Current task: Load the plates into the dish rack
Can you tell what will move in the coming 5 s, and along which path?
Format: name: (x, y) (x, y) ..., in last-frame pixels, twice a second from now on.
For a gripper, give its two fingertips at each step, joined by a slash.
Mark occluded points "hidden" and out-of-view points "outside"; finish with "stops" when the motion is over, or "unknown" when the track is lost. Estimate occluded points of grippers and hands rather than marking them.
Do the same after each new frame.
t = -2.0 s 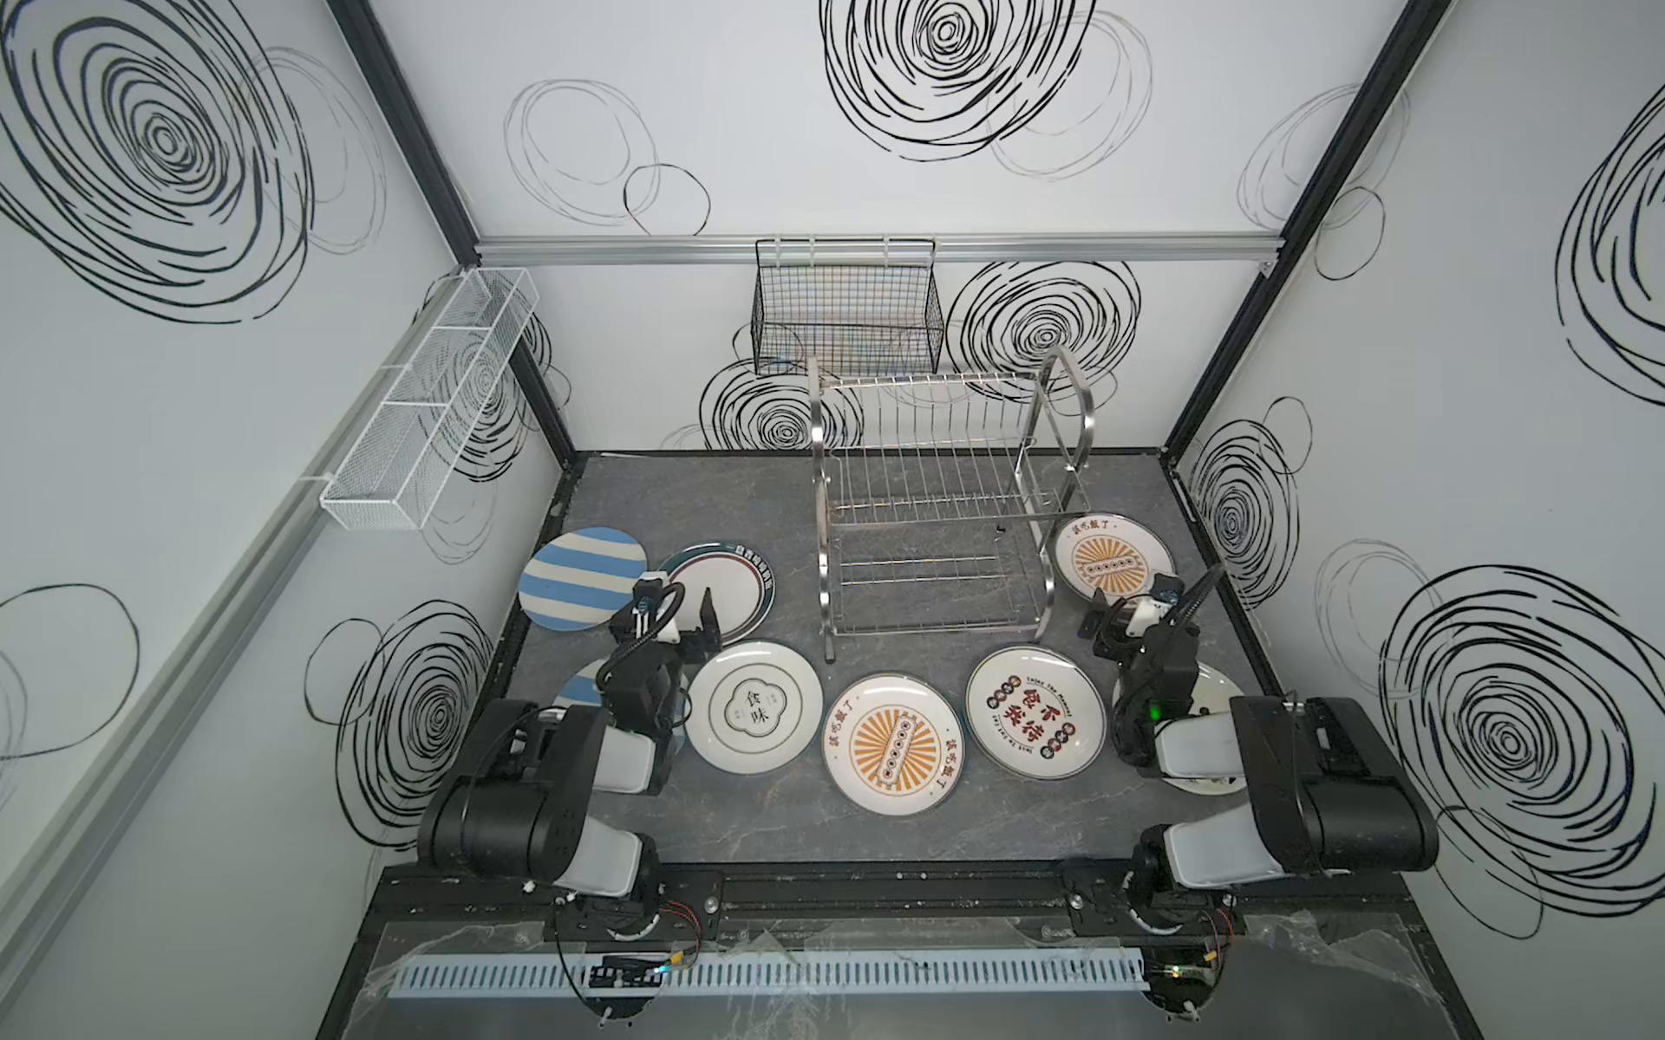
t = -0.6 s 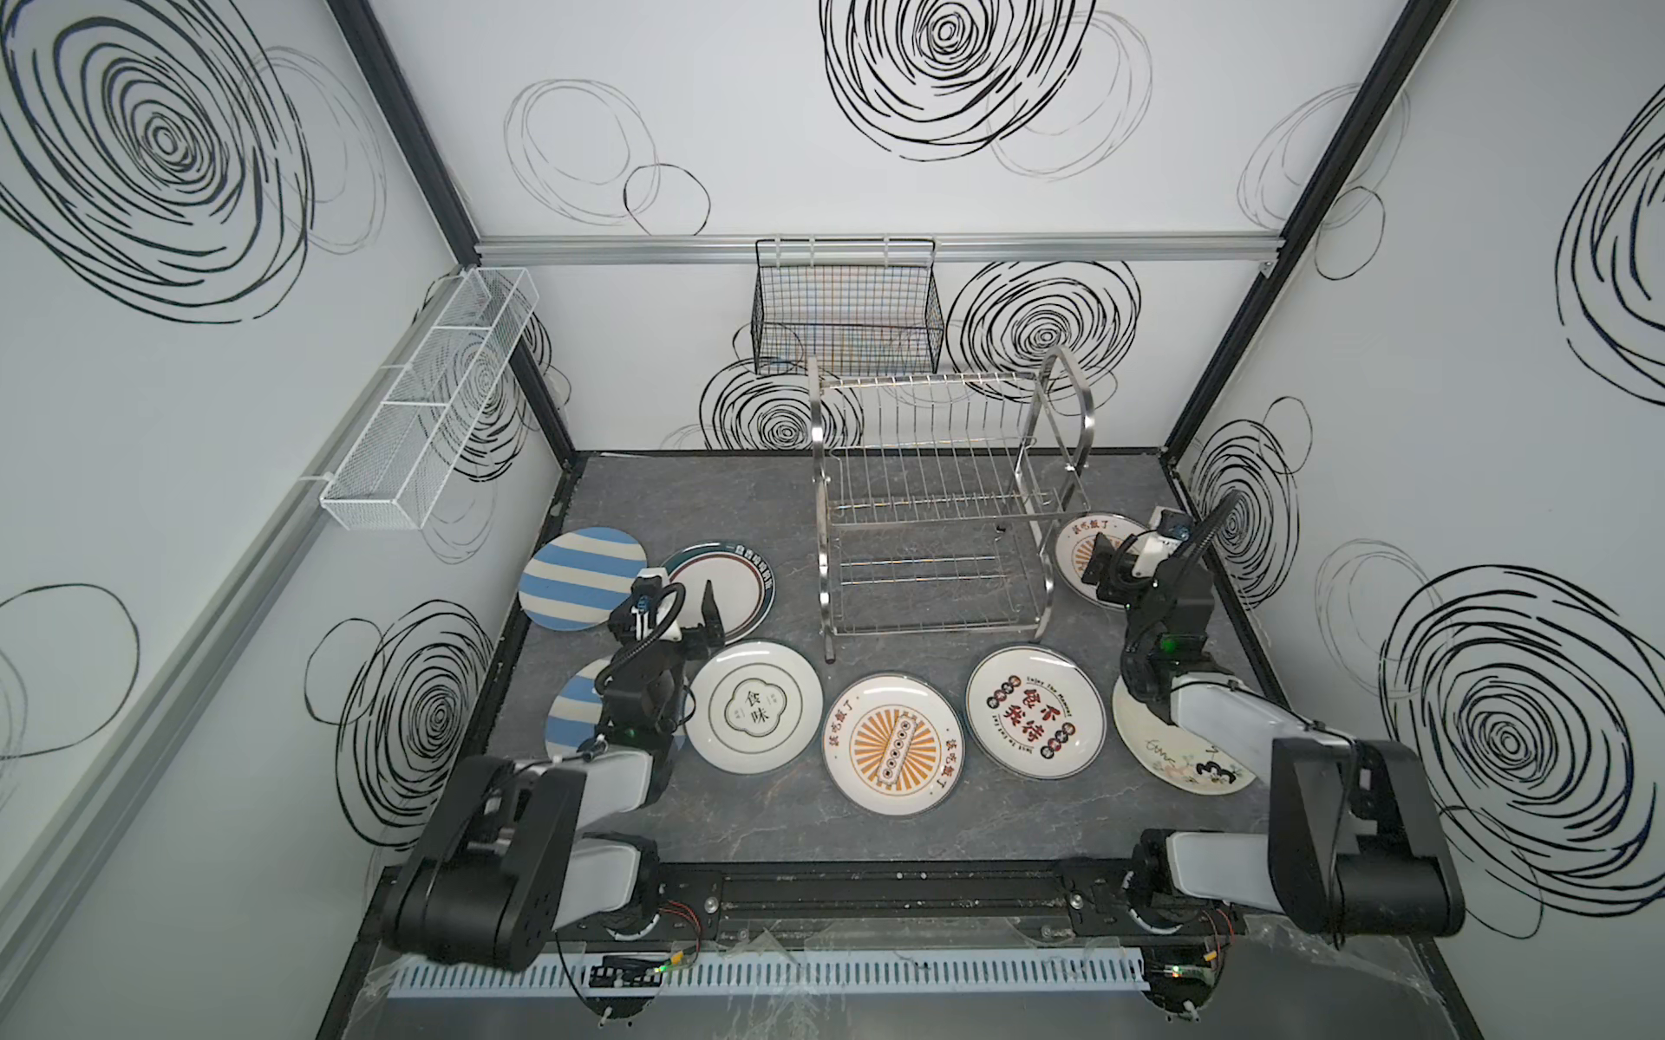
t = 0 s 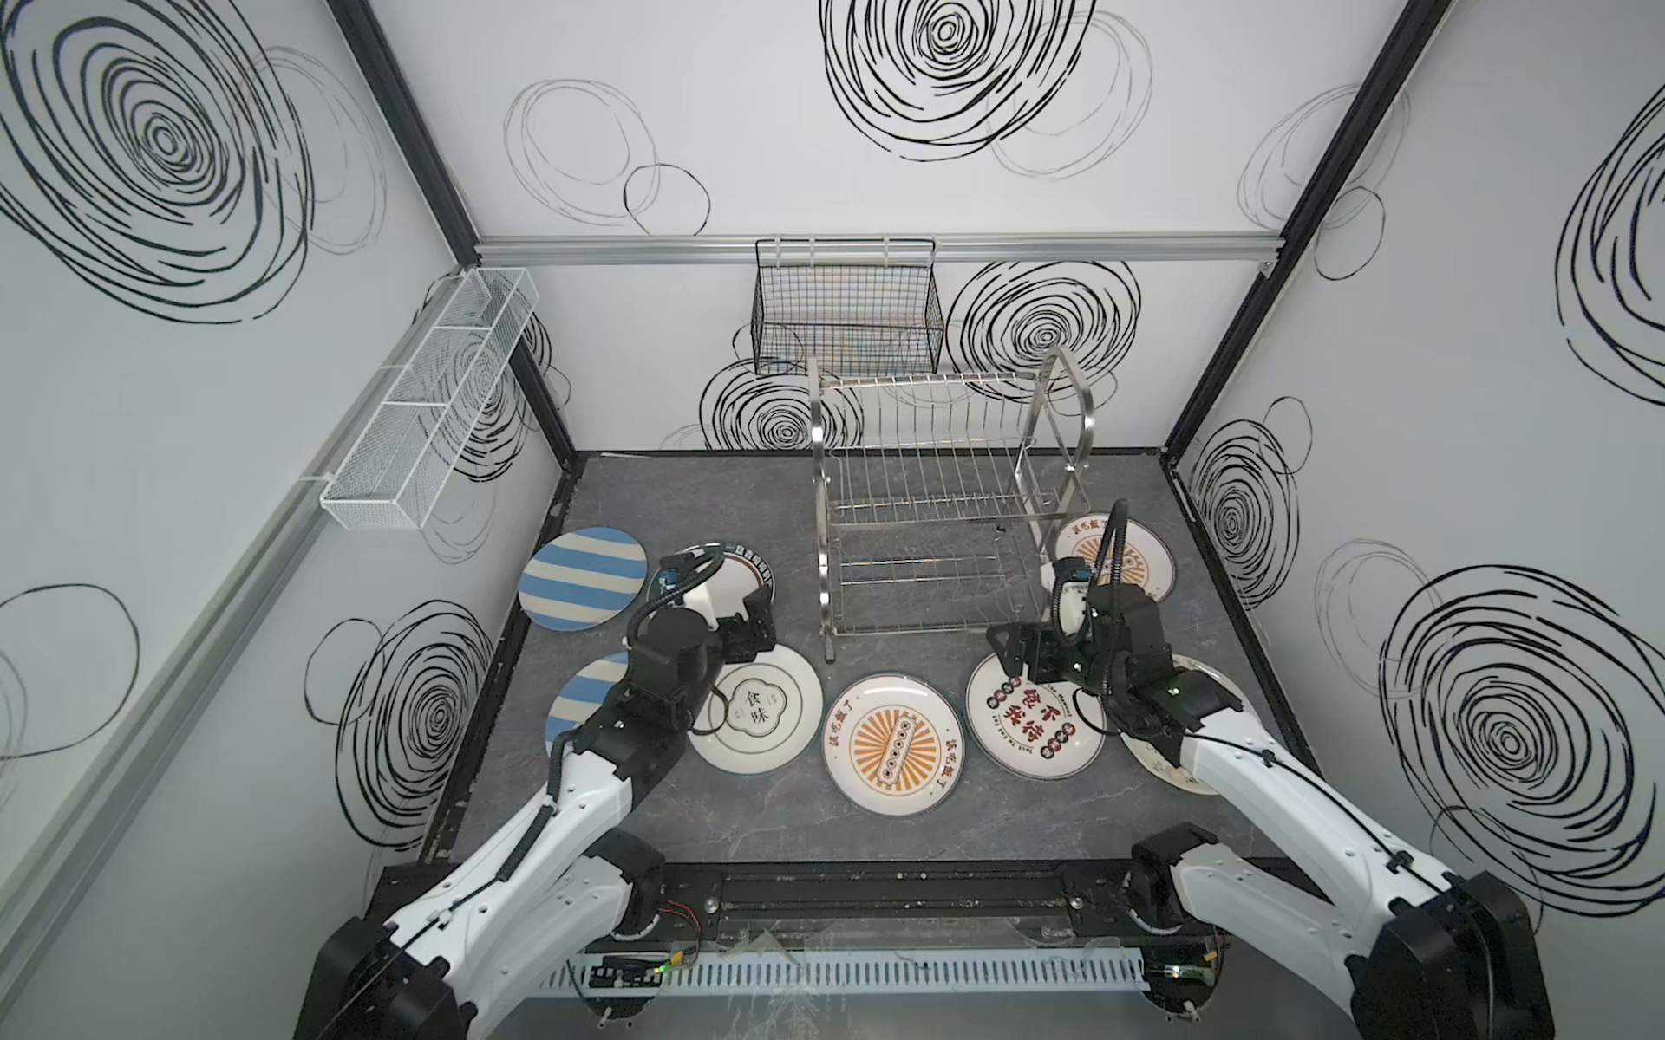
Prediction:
white plate with orange sunburst: (892, 744) (892, 744) (892, 744) (892, 744) (891, 744) (888, 744) (896, 742) (911, 738) (931, 703) (945, 657) (963, 574)
robot's left gripper: (710, 593)/(769, 589) (778, 684)/(828, 691) (800, 713)/(849, 723) (809, 716)/(856, 729) (817, 721)/(864, 739) (829, 724)/(873, 748) (843, 741)/(885, 773) (842, 701)/(886, 731) (782, 625)/(830, 635) (808, 589)/(854, 599) (815, 586)/(856, 595)
robot's right gripper: (987, 635)/(1035, 633) (942, 749)/(980, 752) (943, 783)/(974, 795) (940, 768)/(970, 782) (932, 758)/(957, 772) (933, 760)/(949, 769) (939, 760)/(943, 763) (963, 755)/(967, 758) (984, 727)/(988, 728) (1005, 669)/(1009, 669) (1027, 596)/(1031, 595)

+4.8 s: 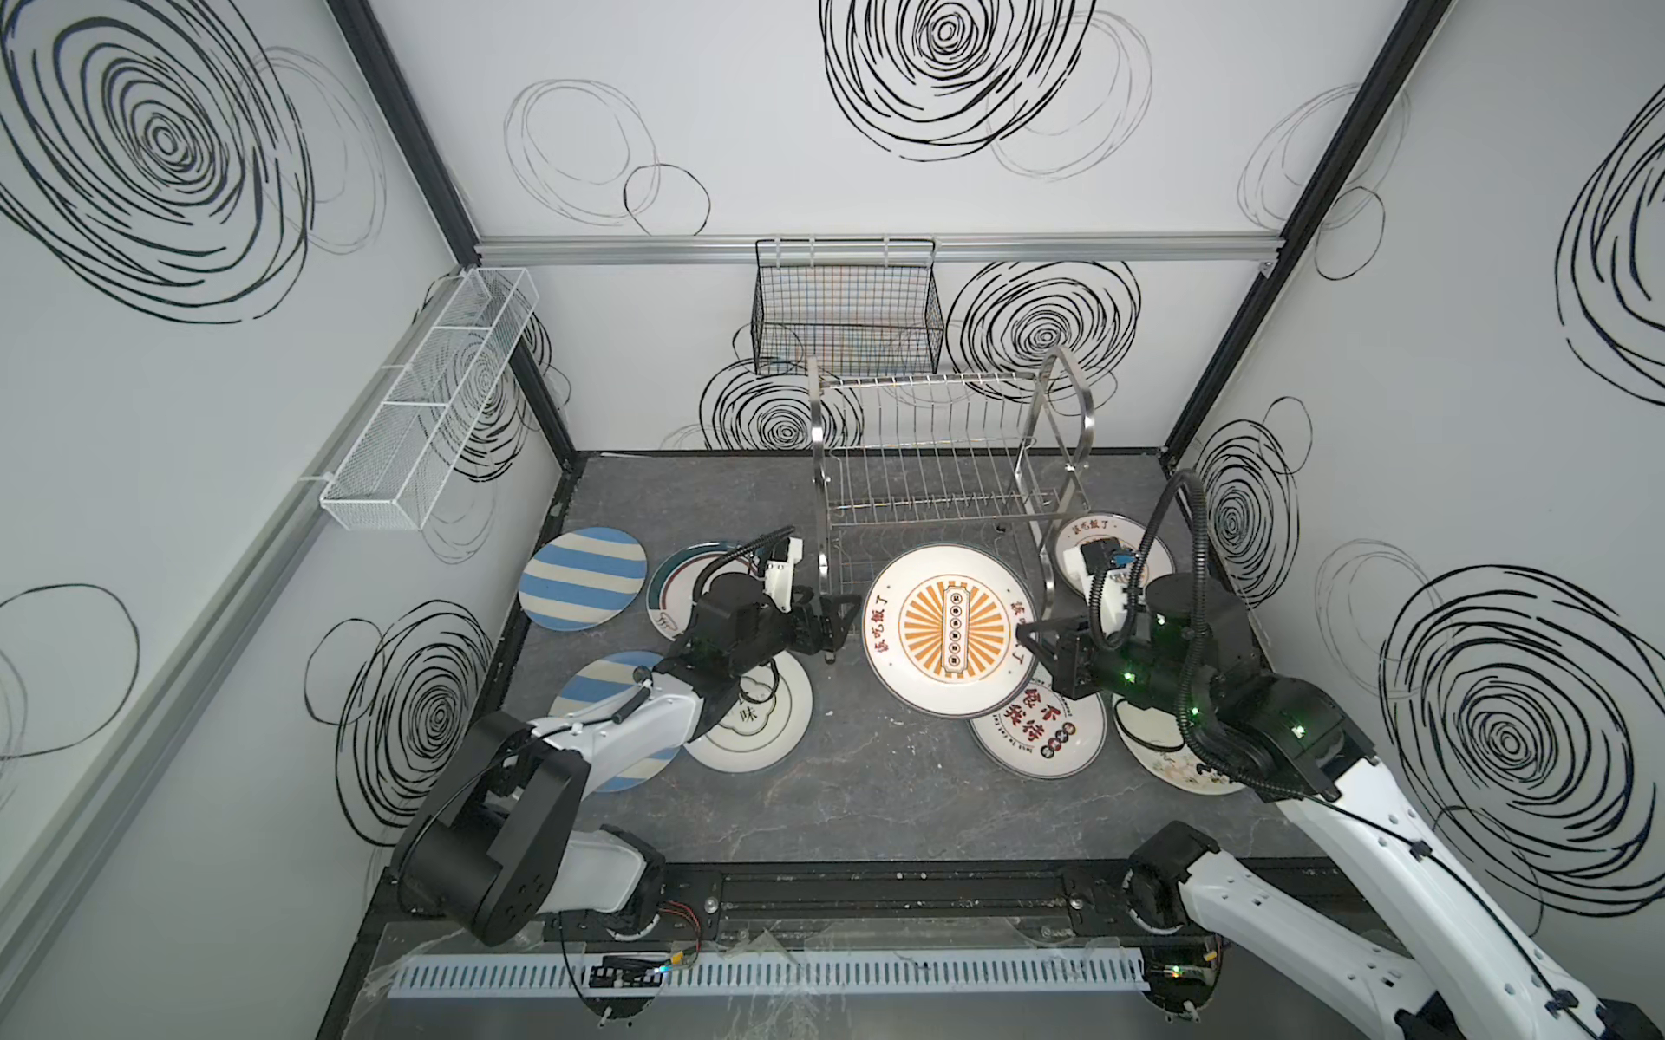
white plate with orange sunburst: (950, 629) (984, 491) (1041, 392) (1060, 362) (1054, 369) (1046, 382) (1038, 398) (1043, 411) stops
robot's left gripper: (816, 588)/(859, 600) (805, 578)/(847, 584) (797, 570)/(839, 580) (777, 572)/(825, 586) (785, 578)/(832, 595) stops
robot's right gripper: (1018, 631)/(1021, 630) (1050, 513)/(1055, 512) (1102, 394)/(1109, 394) (1120, 381)/(1127, 382) (1086, 381)/(1093, 382) (1074, 387)/(1081, 388) (1071, 400)/(1077, 401) (1074, 412)/(1080, 413) (1061, 412)/(1081, 414) (1053, 399)/(1089, 403) (1036, 377)/(1096, 380)

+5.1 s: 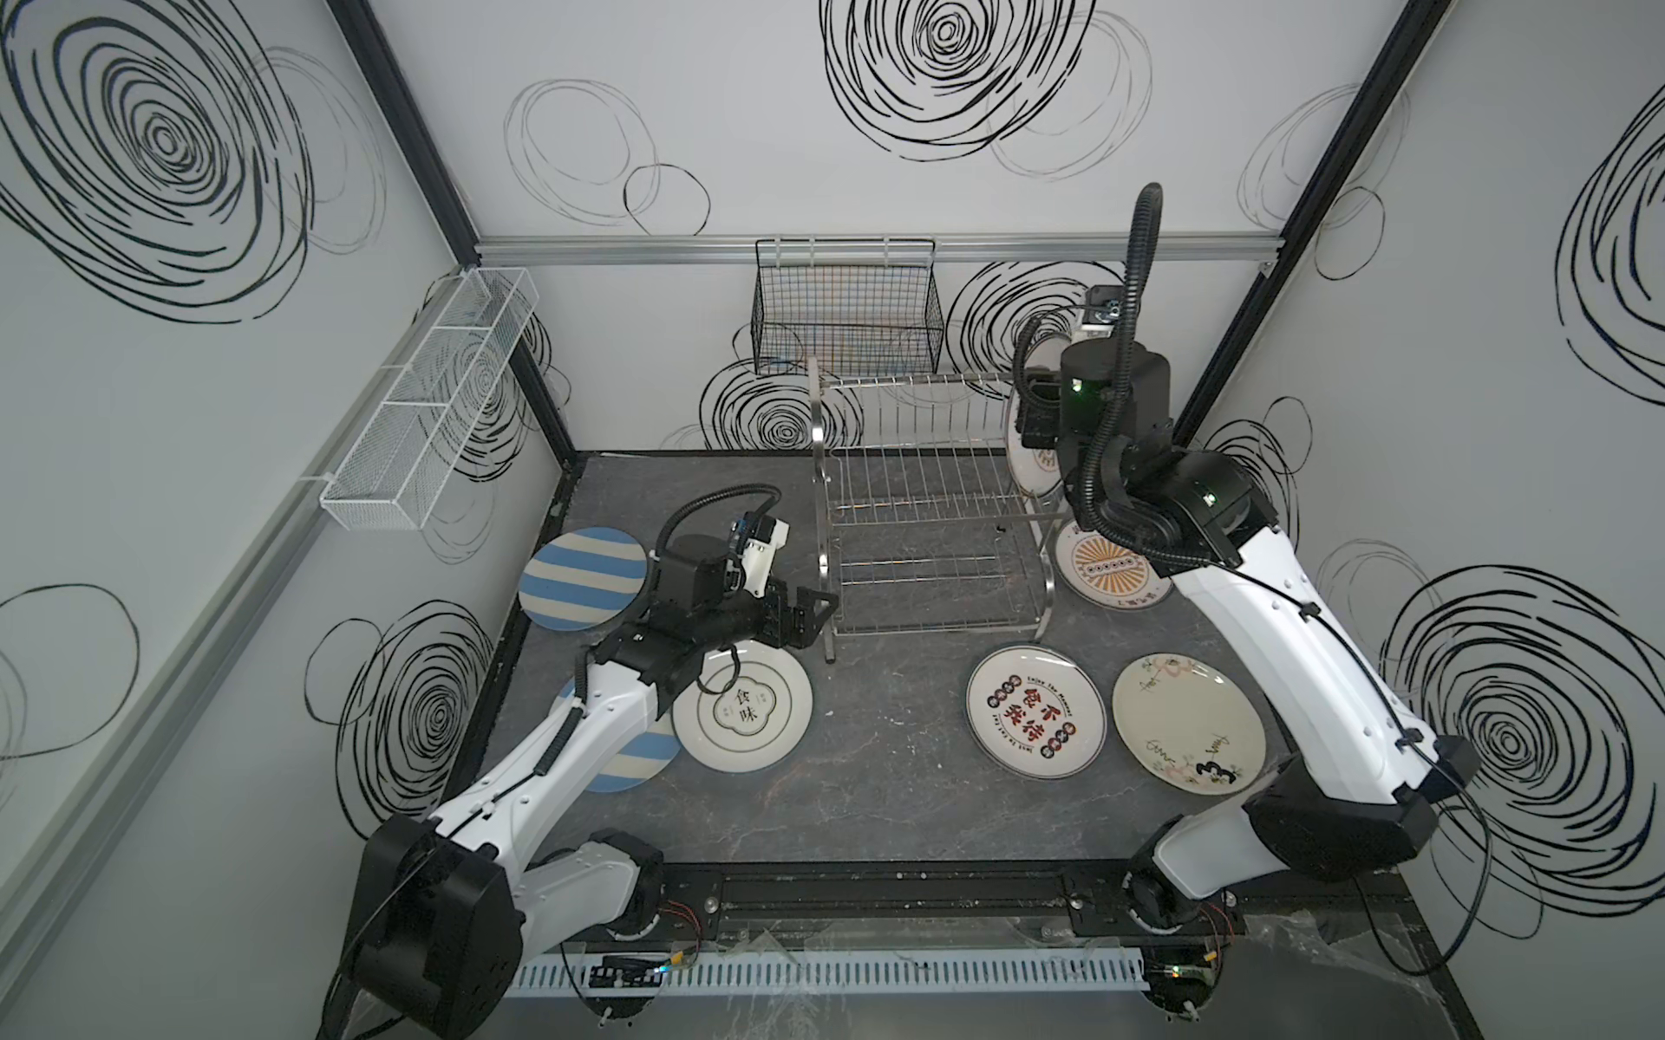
white plate with red characters: (1035, 710) (1035, 710) (1035, 710) (1035, 710) (1035, 710) (1035, 710) (1035, 710) (1035, 710) (1019, 713) (971, 718) (947, 720)
robot's left gripper: (789, 584)/(835, 601) (790, 586)/(835, 600) (791, 610)/(836, 622) (787, 619)/(832, 627) (789, 618)/(833, 625) (793, 625)/(838, 632) (802, 658)/(847, 666) (801, 675)/(846, 683) (798, 677)/(843, 685) (793, 675)/(839, 682) (804, 690)/(848, 699)
robot's right gripper: (1040, 371)/(1105, 374) (1066, 452)/(1141, 447) (1023, 591)/(1085, 587) (1045, 618)/(1098, 633) (1050, 601)/(1085, 614) (1043, 602)/(1076, 615) (1004, 674)/(1043, 683) (963, 714)/(1006, 720) (933, 711)/(973, 714) (884, 725)/(919, 727) (897, 708)/(932, 711)

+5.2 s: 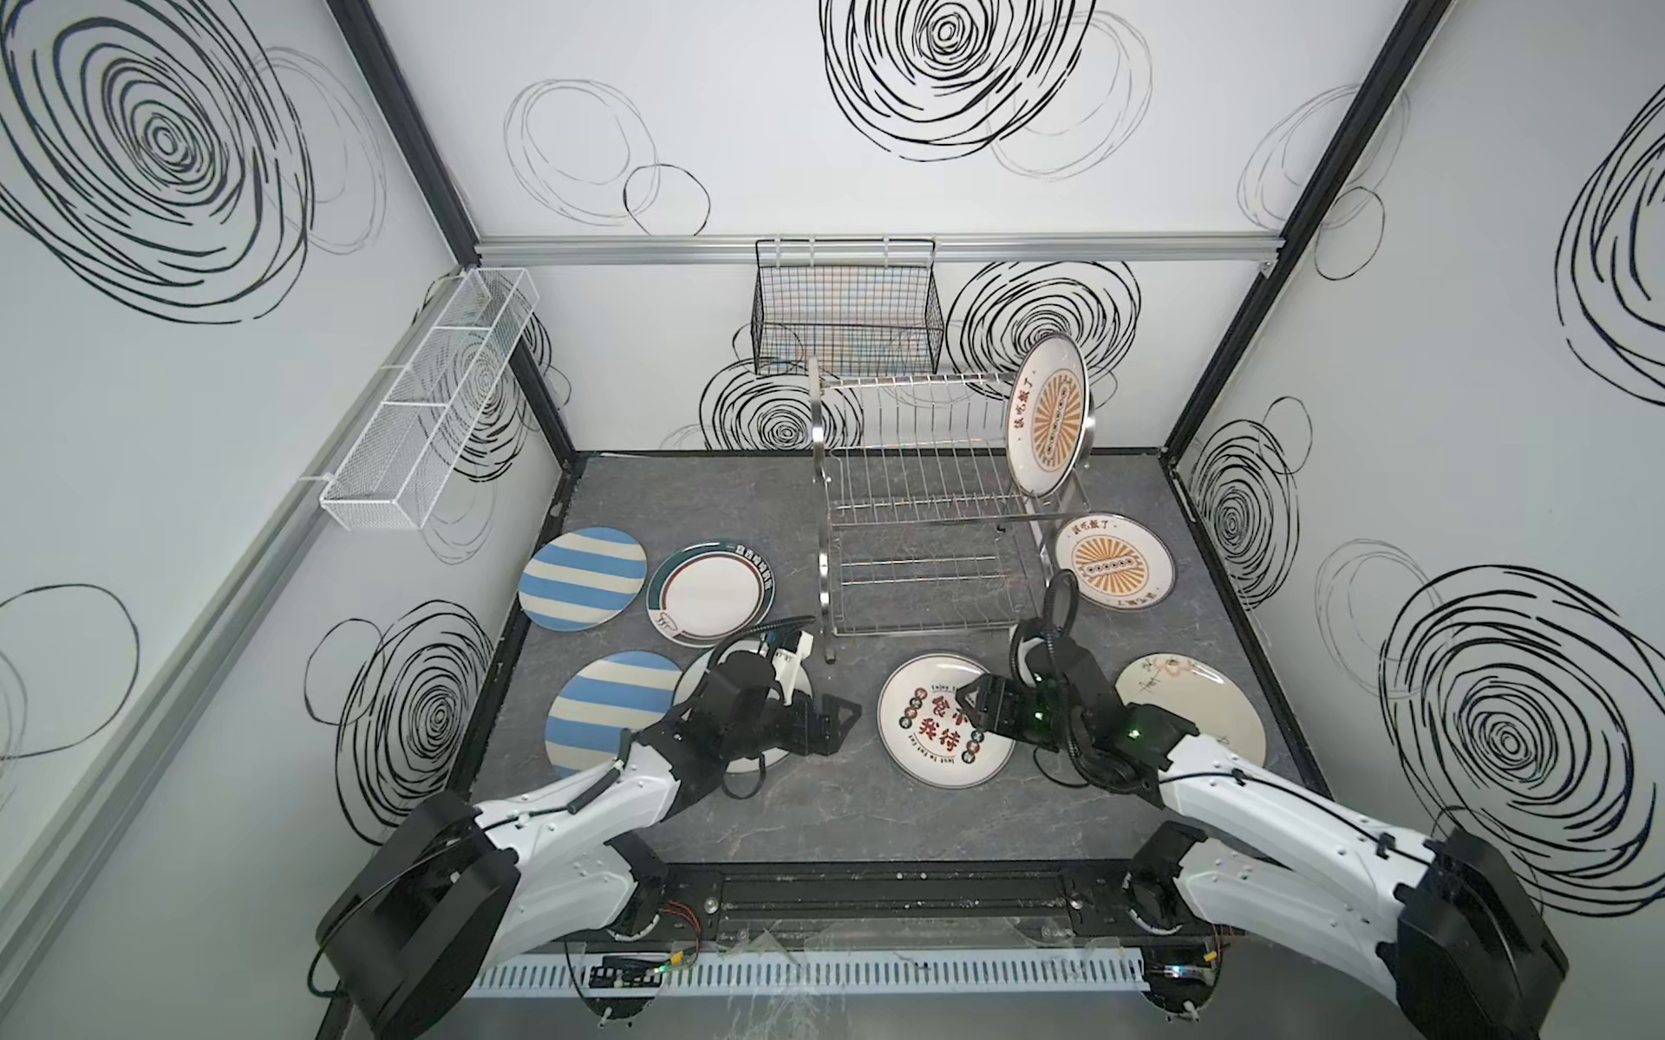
white plate with red characters: (947, 720) (947, 720) (947, 720) (945, 720) (944, 719) (950, 707) (959, 692) (938, 692) (914, 615) (934, 490) (976, 383)
robot's left gripper: (818, 699)/(862, 712) (844, 707)/(888, 721) (862, 706)/(905, 723) (878, 709)/(921, 729) (885, 715)/(927, 737) (886, 715)/(928, 739) (861, 668)/(903, 687) (786, 628)/(830, 635) (748, 598)/(795, 605) stops
robot's right gripper: (955, 698)/(992, 708) (994, 730)/(1031, 745) (987, 724)/(1016, 736) (983, 719)/(1006, 729) (995, 725)/(1003, 730) (1003, 705)/(1006, 707) (1019, 675)/(1023, 676) (1002, 668)/(1006, 668) (968, 586)/(972, 585) (1005, 455)/(1010, 454) (1045, 366)/(1052, 366)

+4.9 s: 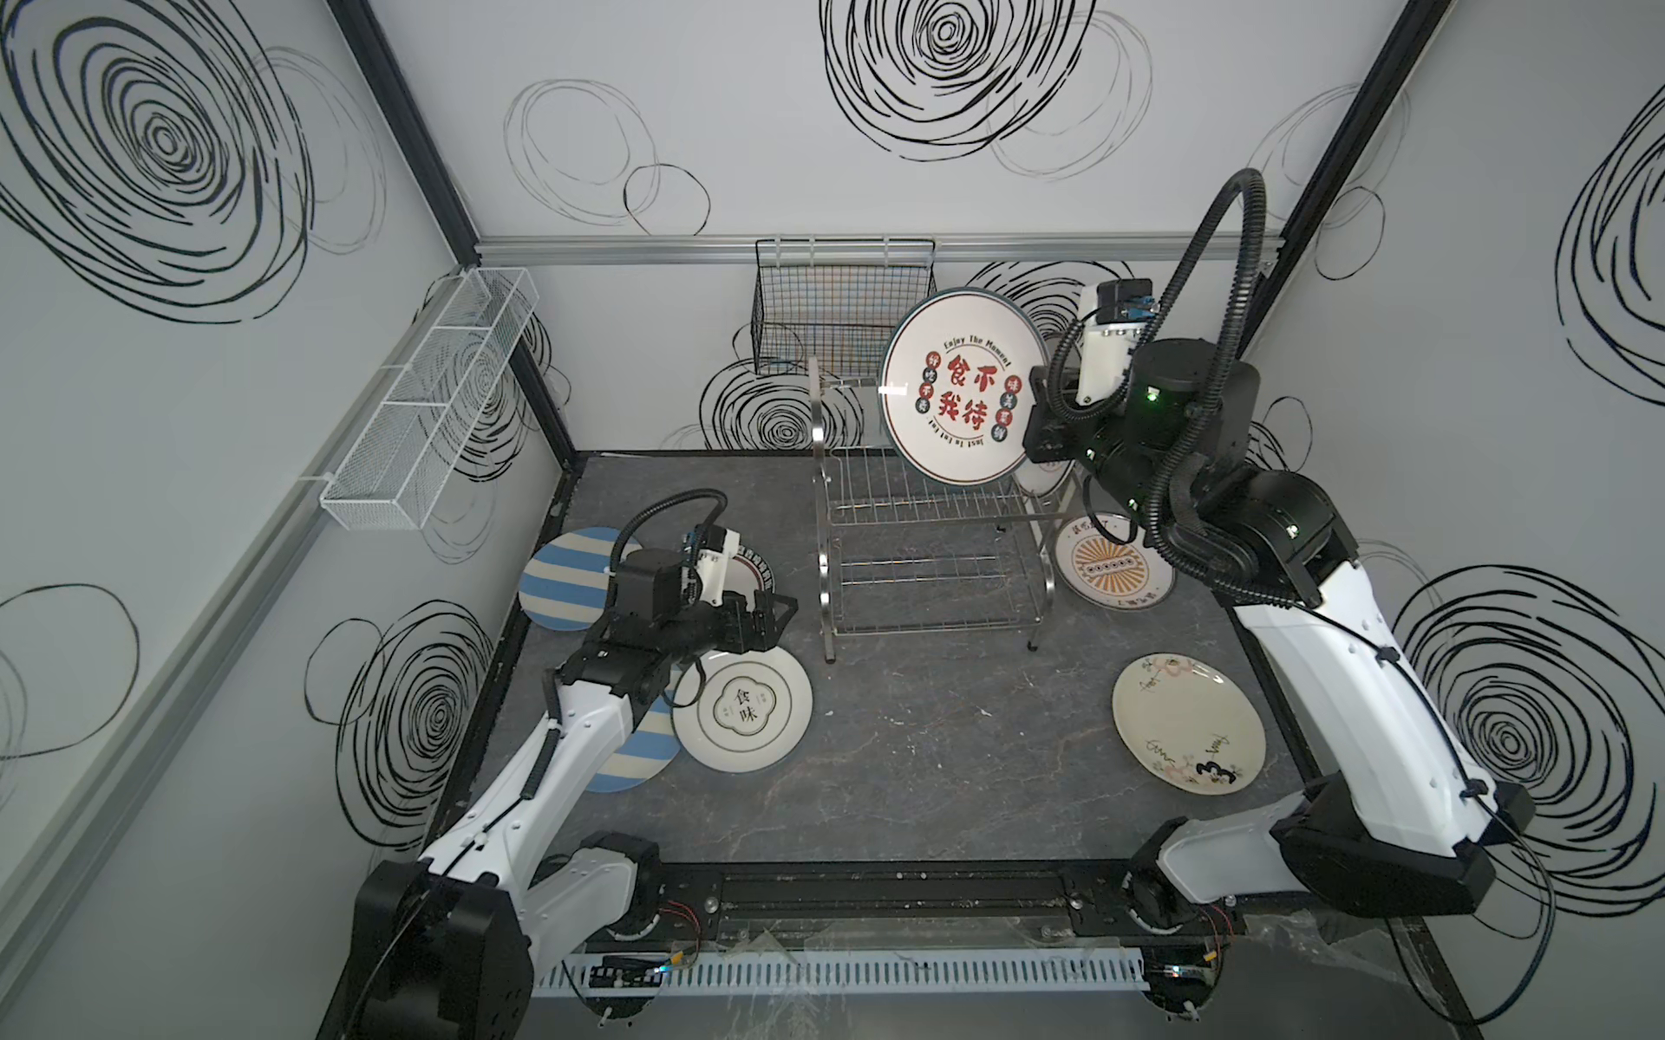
white plate with red characters: (965, 387) (1020, 364) (1025, 374) (1029, 383) (1030, 390) (1025, 398) (1025, 406) stops
robot's right gripper: (1035, 372)/(1041, 372) (1071, 357)/(1079, 358) (1070, 360)/(1077, 360) (1065, 366)/(1072, 366) (1065, 373)/(1072, 373) (1055, 382)/(1067, 382) (1040, 387)/(1068, 388) (1031, 389)/(1068, 389) (1024, 372)/(1080, 371) (1086, 387)/(1152, 391) (1084, 552)/(1143, 560)

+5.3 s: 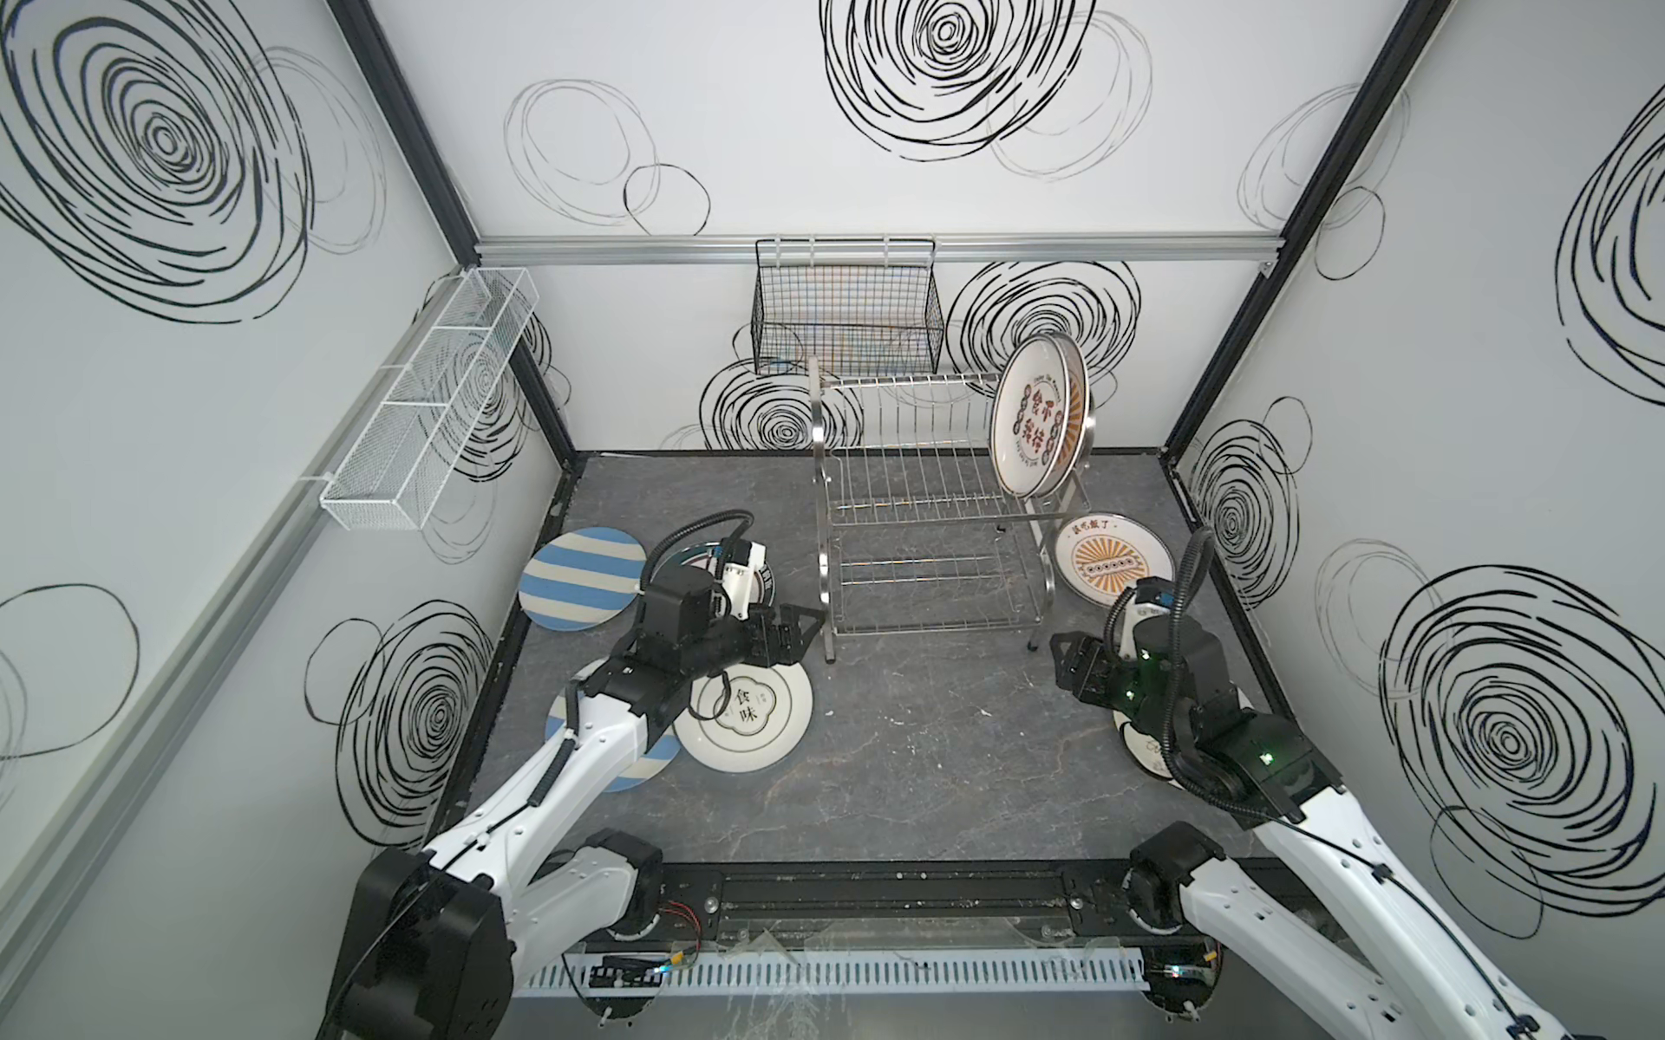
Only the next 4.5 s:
robot's left gripper: (778, 609)/(822, 618) (792, 629)/(834, 633) (793, 630)/(835, 633) (797, 634)/(839, 638) (800, 637)/(841, 641) (800, 638)/(841, 642) (796, 639)/(839, 643) (792, 646)/(834, 650) stops
robot's right gripper: (1052, 639)/(1101, 653) (1048, 635)/(1079, 655) (1032, 615)/(1057, 633) (1024, 616)/(1048, 635) (1017, 601)/(1042, 618) (1004, 599)/(1031, 615) (1024, 597)/(1064, 614) (1067, 625)/(1135, 655) (1079, 685)/(1143, 723) (1075, 674)/(1133, 713)

